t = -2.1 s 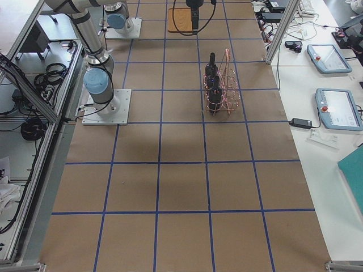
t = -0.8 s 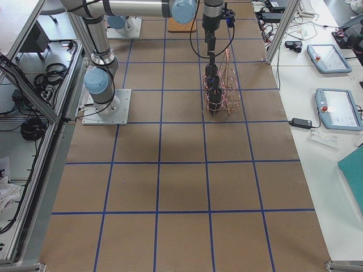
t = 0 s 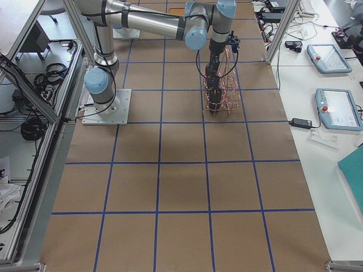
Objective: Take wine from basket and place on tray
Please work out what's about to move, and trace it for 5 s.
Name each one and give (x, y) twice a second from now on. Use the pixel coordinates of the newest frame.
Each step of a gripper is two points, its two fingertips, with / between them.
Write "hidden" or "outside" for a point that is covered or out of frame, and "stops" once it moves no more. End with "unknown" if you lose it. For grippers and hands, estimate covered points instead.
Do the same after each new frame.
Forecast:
dark wine bottle: (213, 84) (213, 84) (208, 74) (201, 63) (196, 54) (195, 47) (193, 41) (192, 37) (192, 33) stops
robot's right gripper: (212, 63)/(213, 74) (214, 69)/(214, 73) (217, 58)/(217, 63) (205, 42)/(205, 47) (196, 34)/(196, 37) (195, 29)/(194, 32) (193, 25)/(192, 28) (191, 20)/(189, 23) (193, 17)/(191, 19) stops

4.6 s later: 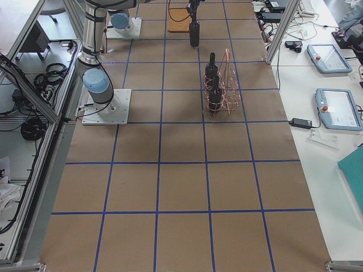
robot's left gripper: outside outside outside outside outside outside (198, 5)/(197, 12) (199, 13)/(198, 21) (199, 16)/(197, 21) stops
robot's right gripper: (195, 16)/(192, 19) (195, 15)/(191, 20) (196, 11)/(189, 20) (200, 10)/(195, 19) (200, 18)/(198, 28) (192, 26)/(192, 37) (194, 25)/(194, 36) stops

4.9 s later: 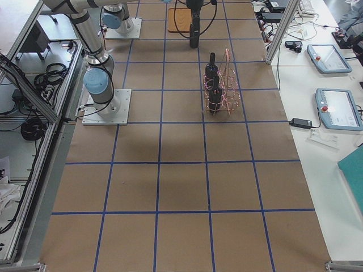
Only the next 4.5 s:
dark wine bottle: (194, 33) (194, 27) (195, 21) (194, 15) (189, 9) (185, 9) (182, 10) stops
robot's left gripper: (197, 17)/(196, 21) (196, 18)/(196, 20) (198, 12)/(197, 15) outside/(198, 0) outside outside outside outside outside outside

